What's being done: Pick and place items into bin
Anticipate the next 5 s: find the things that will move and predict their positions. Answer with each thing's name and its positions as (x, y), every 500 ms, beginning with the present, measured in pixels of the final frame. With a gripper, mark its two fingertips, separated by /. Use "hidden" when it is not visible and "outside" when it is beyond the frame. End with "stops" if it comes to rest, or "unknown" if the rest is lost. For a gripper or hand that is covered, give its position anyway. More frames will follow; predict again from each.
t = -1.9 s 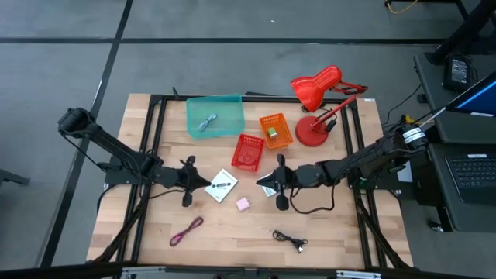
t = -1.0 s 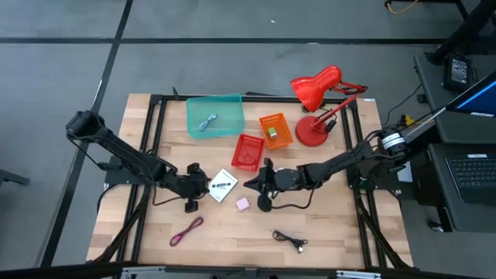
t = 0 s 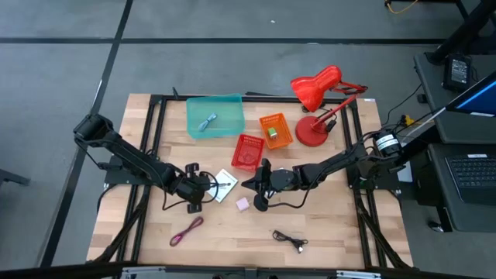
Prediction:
robot's right gripper: (242, 184)/(242, 184) (242, 184)/(242, 184) (243, 184)/(243, 184) (243, 184)/(243, 184) (244, 186)/(244, 186) (245, 188)/(245, 180) (240, 182)/(239, 174) (240, 184)/(239, 176) (239, 183)/(237, 175) stops

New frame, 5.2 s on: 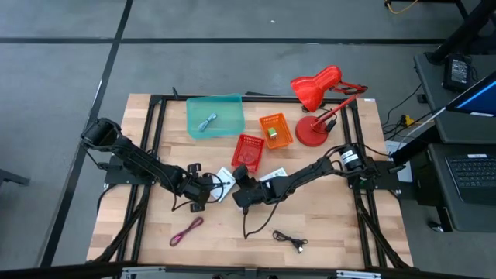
white box with cable picture: (221, 184) (219, 184) (220, 183) (221, 182) (221, 182) (226, 176) (239, 170) (248, 163) (251, 159) (251, 157) (251, 154)
robot's right gripper: (236, 181)/(233, 175) (233, 181)/(230, 176) (232, 182)/(230, 179) (233, 181)/(232, 180) (229, 186)/(228, 185) (240, 175)/(240, 175) (255, 175)/(255, 174) (265, 170)/(265, 169) (263, 158)/(264, 157) (259, 156)/(259, 156) (263, 153)/(263, 152)

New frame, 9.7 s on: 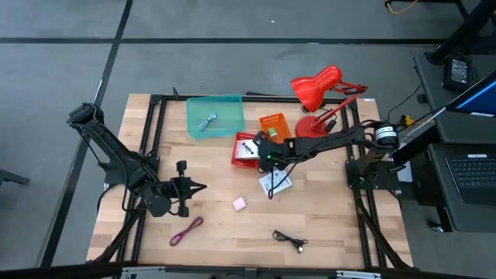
white box with cable picture: (248, 150) (247, 149) (243, 149) (238, 148) stops
red plastic basket: (246, 150) (244, 150) (240, 150) (236, 150) stops
robot's left gripper: (207, 186)/(207, 187) (207, 186)/(207, 187) (207, 186)/(207, 187) (207, 186)/(207, 187) (207, 186)/(207, 187) (207, 187)/(207, 187) (207, 187)/(207, 187) (214, 181)/(214, 181) (230, 167)/(230, 167) (240, 158)/(240, 159) (239, 154)/(241, 162)
robot's right gripper: (262, 150)/(259, 147) (260, 148)/(258, 145) (259, 148)/(256, 145) (258, 147)/(258, 147) (258, 145)/(258, 145) (259, 146)/(259, 146) (267, 163)/(267, 163) (275, 175)/(275, 175) (285, 173)/(285, 173) stops

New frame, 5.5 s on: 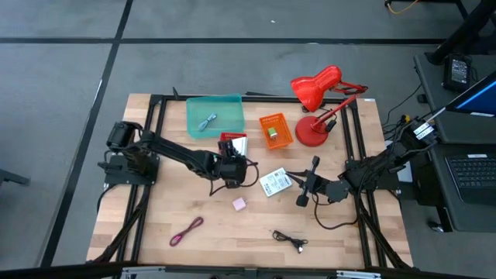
robot's left gripper: (239, 155)/(240, 164) (238, 152)/(240, 161) (239, 151)/(241, 160) (239, 146)/(241, 154) (239, 146)/(241, 153) (240, 150)/(240, 151) (241, 156)/(241, 156) (242, 166)/(242, 166) (244, 167)/(244, 167) (233, 177)/(233, 177) (213, 189)/(213, 189)

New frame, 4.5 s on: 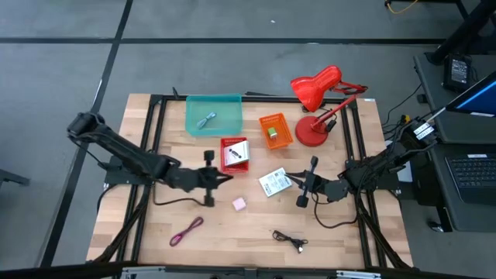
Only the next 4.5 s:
robot's left gripper: (233, 177)/(233, 177) (213, 189)/(213, 189) (203, 188)/(203, 188) (198, 184)/(198, 184) (198, 182)/(198, 182) stops
robot's right gripper: (285, 174)/(285, 174) (283, 180)/(283, 180) (283, 180)/(283, 180) (274, 185)/(274, 185) (269, 195)/(269, 195) (272, 214)/(272, 214) (273, 237)/(273, 237) (290, 240)/(290, 240) (285, 241)/(288, 235) (289, 245)/(292, 238)

